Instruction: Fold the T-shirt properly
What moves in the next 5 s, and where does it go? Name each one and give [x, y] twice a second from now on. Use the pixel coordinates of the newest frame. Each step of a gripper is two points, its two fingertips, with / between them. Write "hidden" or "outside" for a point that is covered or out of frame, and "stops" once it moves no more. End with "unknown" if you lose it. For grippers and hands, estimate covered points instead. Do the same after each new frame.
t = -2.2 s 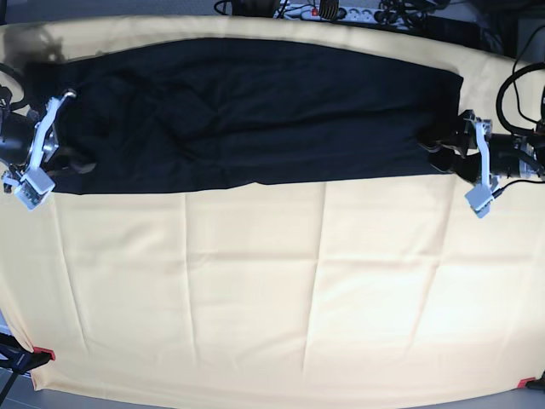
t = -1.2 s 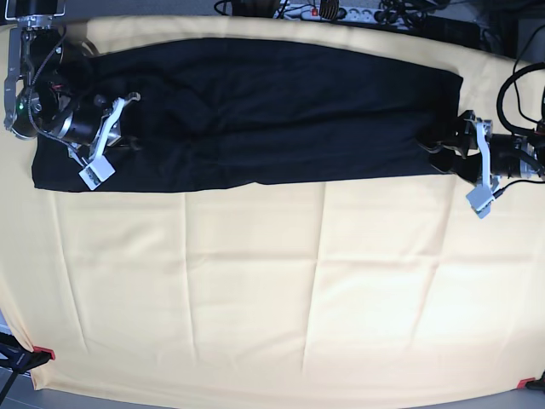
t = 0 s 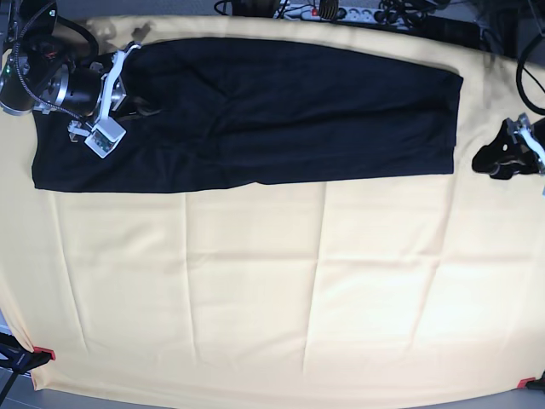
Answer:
dark navy T-shirt: [243, 118] [243, 118] [243, 118] [243, 118] [243, 118] [245, 119] [272, 124] [288, 127] [281, 126] [254, 124] [245, 124]
robot's left gripper: [482, 184]/[467, 176] [473, 146]/[457, 146] [450, 139]/[434, 137] [451, 139]/[435, 139] [432, 132]/[417, 130] [430, 140]/[428, 140] [457, 153]/[455, 153] [492, 172]/[490, 172] [452, 170]/[450, 169] [378, 164]/[376, 162] [342, 175]/[336, 169]

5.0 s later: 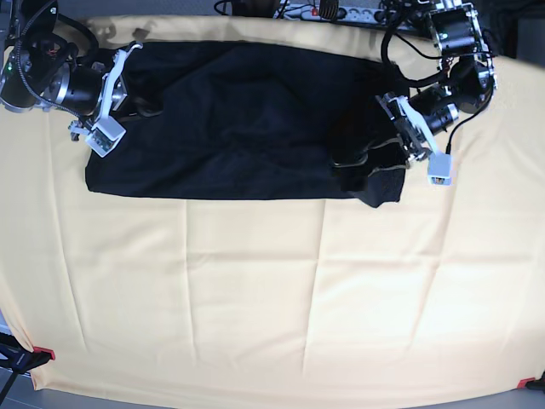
dark navy T-shirt: [245, 124] [244, 123] [244, 123] [244, 123] [244, 123] [244, 123] [244, 123] [244, 123] [245, 122] [242, 122] [205, 129]
robot's left gripper: [342, 175]/[336, 169] [343, 177]/[336, 167] [375, 180]/[374, 180] [296, 138]/[295, 138] [351, 166]/[351, 166] [336, 153]/[336, 153] [344, 153]/[344, 153] [344, 153]/[344, 153] [342, 153]/[342, 152] [333, 152]/[333, 151] [385, 187]/[367, 176]
robot's right gripper: [164, 110]/[163, 111] [164, 110]/[163, 111] [166, 115]/[165, 116] [166, 115]/[165, 117] [166, 115]/[165, 117] [77, 173]/[52, 179] [95, 133]/[78, 132] [133, 131]/[116, 131] [156, 134]/[141, 138] [147, 148]/[145, 148] [97, 154]/[94, 155]

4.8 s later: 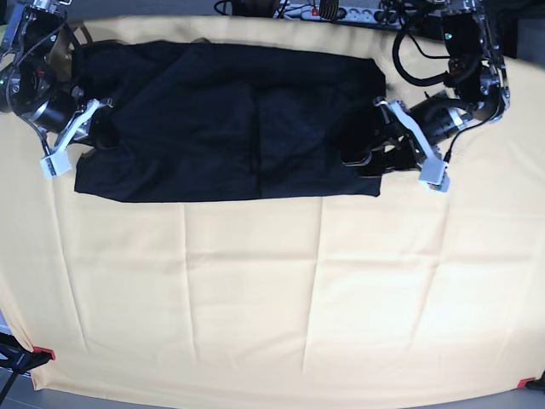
dark navy T-shirt: [228, 122] [171, 139] [198, 138] [224, 137] [241, 136] [244, 135] [248, 134] [251, 128] [255, 123] stops
robot's left gripper: [348, 172]/[335, 163] [399, 182]/[381, 172] [398, 177]/[380, 167] stops
robot's right gripper: [120, 147]/[117, 148] [62, 175]/[58, 177] [135, 158]/[131, 160] [238, 162]/[235, 165] [313, 145]/[293, 170] [303, 173]/[275, 211] [268, 128]/[241, 160] [287, 123]/[285, 126] [349, 43]/[341, 74] [306, 136]/[306, 138] [279, 135]/[279, 136]

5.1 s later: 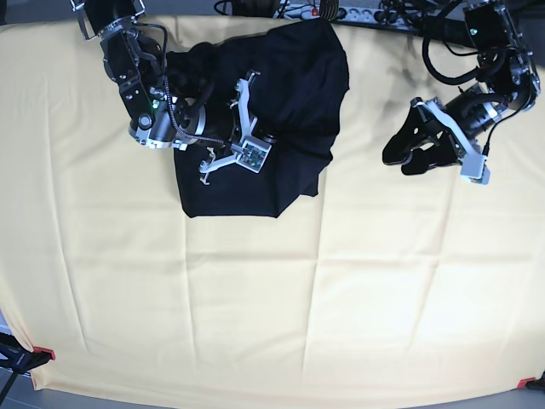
dark navy T-shirt: [255, 122] [260, 124] [260, 124] [259, 125] [258, 127] [263, 137] [268, 165] [270, 165] [274, 165] [279, 164] [281, 159]
robot's left gripper: [398, 175]/[380, 165] [398, 175]/[381, 165] [362, 144]/[362, 144] [281, 61]/[280, 60] [287, 87]/[286, 87] [295, 126]/[295, 125] [315, 199]/[314, 198] [350, 184]/[350, 183] [349, 195]/[349, 194] [342, 220]/[342, 219] [329, 220]/[329, 219]
robot's right gripper: [282, 137]/[281, 138] [331, 207]/[330, 208] [269, 228]/[268, 230] [224, 211]/[223, 212] [220, 192]/[219, 193] [221, 169]/[220, 170] [201, 132]/[200, 133] [182, 154]/[181, 155] [196, 132]/[195, 133] [238, 91]/[237, 92] [245, 97]/[244, 98]

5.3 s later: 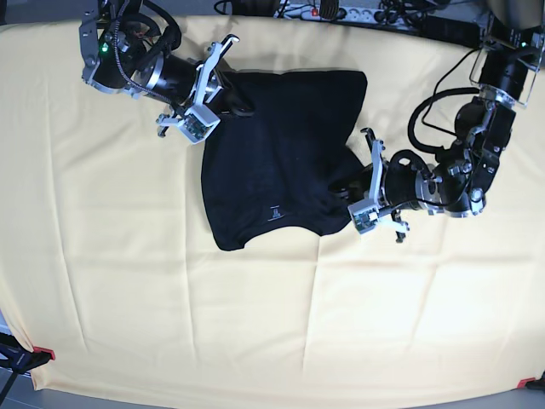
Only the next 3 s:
robot's left gripper: [323, 196]/[323, 196] [349, 218]/[349, 218] [368, 259]/[368, 258] [357, 180]/[356, 179] [372, 84]/[372, 83] outside outside
robot's right gripper: [256, 113]/[255, 114] [244, 90]/[243, 91] [234, 80]/[233, 82] [204, 116]/[203, 117] [147, 68]/[146, 69] outside outside

